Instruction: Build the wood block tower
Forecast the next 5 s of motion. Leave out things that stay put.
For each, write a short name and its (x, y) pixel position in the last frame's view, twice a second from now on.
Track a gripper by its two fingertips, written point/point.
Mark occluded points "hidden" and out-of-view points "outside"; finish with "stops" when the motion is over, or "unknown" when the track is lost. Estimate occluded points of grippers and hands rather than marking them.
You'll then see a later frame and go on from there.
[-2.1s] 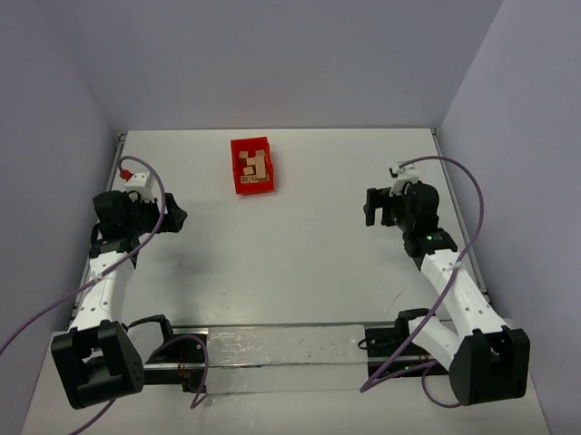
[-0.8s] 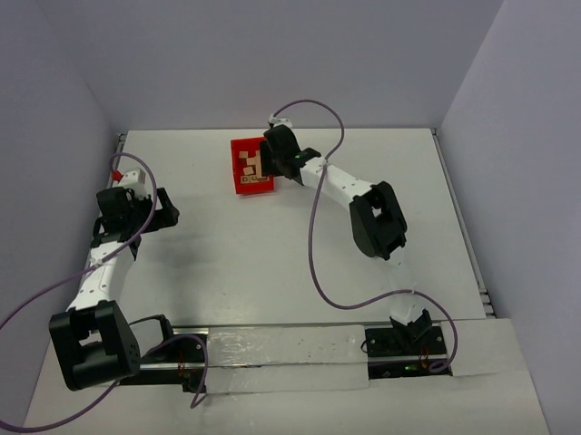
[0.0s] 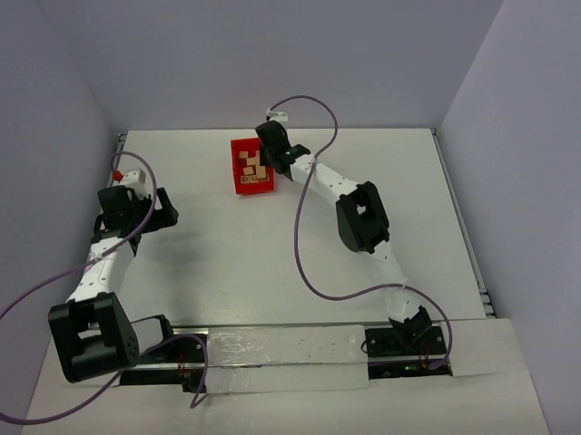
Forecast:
red plastic bin: (252, 165) (253, 165) (255, 165) (301, 194) (318, 200) (321, 196) (338, 194) (341, 200) (329, 199) (307, 210) (290, 219)
long wooden block: (261, 167) (261, 167) (262, 167) (304, 192) (321, 198) (324, 196) (340, 191) hidden hidden hidden hidden
wooden cube: (243, 155) (243, 155) (246, 155) (290, 181) (306, 187) (310, 183) (326, 181) hidden hidden hidden hidden
wooden cube: (251, 161) (251, 161) (253, 161) (295, 188) (311, 195) (315, 191) (332, 188) hidden hidden hidden hidden
wooden cube: (248, 170) (248, 170) (251, 170) (293, 198) (310, 204) (313, 200) (330, 197) hidden hidden hidden hidden
wooden cube: (244, 179) (244, 179) (247, 179) (292, 207) (309, 213) (311, 209) (329, 207) hidden hidden hidden hidden
wooden cube: (260, 154) (260, 154) (262, 154) (306, 180) (323, 186) (327, 183) (341, 180) hidden hidden hidden hidden
wooden cube: (253, 179) (253, 179) (256, 179) (302, 206) (319, 213) (321, 209) (340, 206) hidden hidden hidden hidden
wooden cube: (264, 178) (264, 178) (266, 178) (312, 205) (329, 212) (331, 209) (350, 205) hidden hidden (322, 226) (310, 232)
robot's right gripper: (266, 157)/(276, 157) (268, 159)/(275, 158) (272, 161)/(275, 161) (320, 189)/(322, 189) (335, 199)/(343, 198) (338, 201)/(342, 201) (354, 196)/(358, 194) (361, 196)/(365, 193) (338, 194)/(340, 191) (310, 208)/(309, 205) (290, 219)/(288, 217)

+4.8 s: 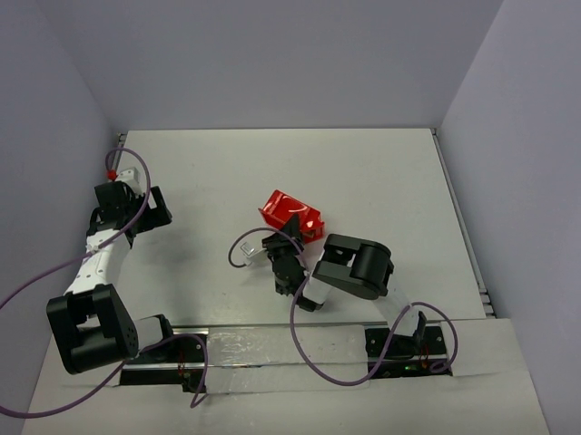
red plastic bin: (291, 217) (287, 223) (300, 224) (311, 208) (334, 181) (364, 176) (393, 179) (406, 172) (409, 168) stops
wooden cube: (310, 232) hidden hidden (328, 291) stops
robot's left gripper: (141, 223)/(170, 214) (142, 225)/(170, 216) (141, 225)/(169, 217) (141, 226)/(169, 218) (142, 227)/(169, 219) (146, 226)/(173, 219) (149, 225)/(176, 219) (148, 225)/(175, 219) (149, 228)/(176, 221) (149, 228)/(176, 221) (161, 213)/(186, 216)
robot's right gripper: (296, 217)/(294, 215) (278, 233)/(275, 230) (281, 233)/(279, 231) (287, 207)/(286, 205) (315, 179)/(317, 177) (369, 151)/(374, 150) (415, 164)/(419, 164) (423, 162)/(427, 162) (428, 162)/(431, 162) (418, 171)/(440, 169) (417, 132)/(448, 127)

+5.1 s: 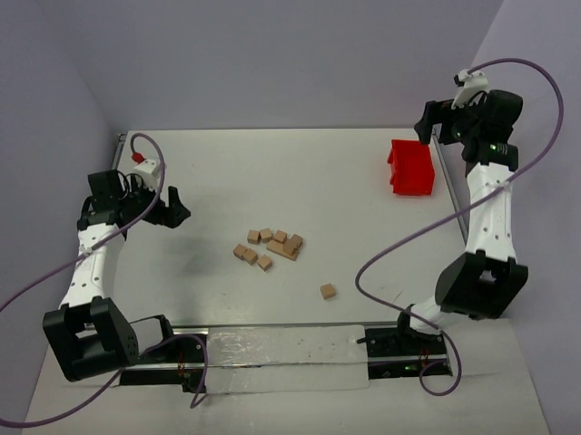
long wooden block: (282, 250) (282, 250) (282, 250) (282, 250) (282, 250) (283, 251) (282, 254) (285, 248) (290, 221) (285, 217) (281, 220)
wooden cube: (290, 247) (290, 247) (290, 247) (290, 247) (290, 247) (290, 247) (289, 249) hidden hidden (287, 211) (286, 217)
robot's left gripper: (167, 203)/(191, 212) (249, 230)/(251, 252) (277, 250)/(276, 256) (279, 249)/(276, 263) (282, 239)/(279, 256) (283, 242)/(280, 256) (282, 248)/(280, 257) (282, 248)/(280, 257) (287, 210)/(285, 219) (280, 211)/(279, 219) (279, 218)/(278, 226)
robot's right gripper: (415, 127)/(448, 120) (381, 198)/(406, 190) (380, 206)/(405, 197) (379, 207)/(404, 198) (379, 208)/(403, 200) (378, 209)/(402, 201) (379, 209)/(403, 201) (378, 209)/(402, 202) (377, 208)/(400, 203) stops

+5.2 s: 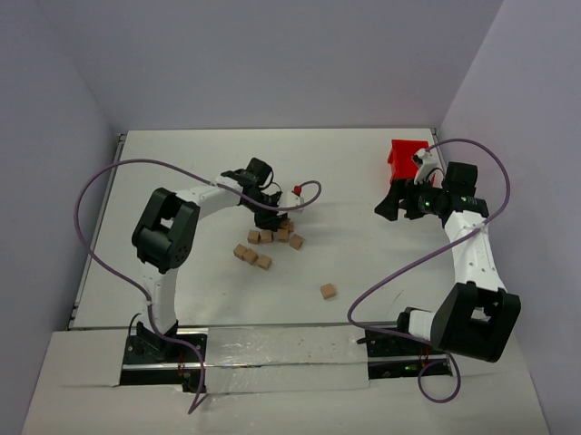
long wooden block: (280, 225) (283, 249) (287, 245) (287, 229) stops
wooden cube: (266, 237) hidden hidden (261, 253) stops
wooden cube: (282, 235) (284, 259) (285, 272) stops
wooden cube: (296, 241) (302, 251) (308, 251) (312, 247) stops
robot's left gripper: (279, 223)/(278, 230) (282, 246)/(282, 254) (284, 258)/(283, 267) (284, 220)/(285, 228) (282, 224)/(283, 232) (281, 223)/(282, 238) (284, 213)/(282, 235) (290, 215)/(287, 232) (289, 221)/(288, 231) stops

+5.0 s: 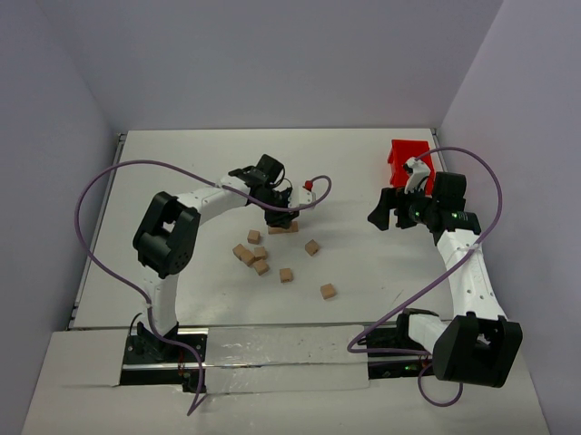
wooden cube: (253, 237) (253, 237) (253, 237) (253, 237) (253, 237) (253, 237) (253, 237) (254, 236) (266, 224) (273, 222) (277, 223)
robot's left gripper: (289, 219)/(289, 227) (289, 217)/(289, 226) (290, 219)/(290, 228) (290, 214)/(291, 231) (269, 201)/(269, 221) (255, 222)/(254, 240) (255, 228)/(253, 243) (254, 233)/(253, 240) (269, 218)/(269, 226) (276, 221)/(276, 228) (278, 220)/(278, 227)

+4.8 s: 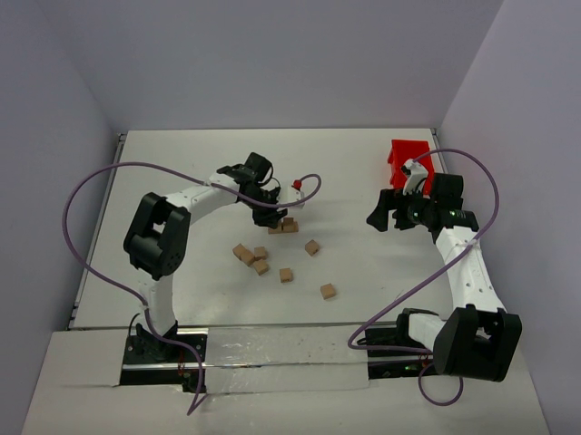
robot's left gripper: (277, 220)/(277, 227) (279, 219)/(279, 227) (279, 215)/(279, 232) (260, 193)/(264, 213) (222, 209)/(231, 221) (220, 218)/(229, 228) stops
robot's right gripper: (367, 219)/(392, 215) (367, 219)/(392, 215) (367, 219)/(391, 215) (346, 204)/(366, 190) (306, 217)/(314, 197) (292, 226)/(295, 204) (295, 234)/(293, 212) (292, 231)/(290, 212) (292, 232)/(290, 217) stops

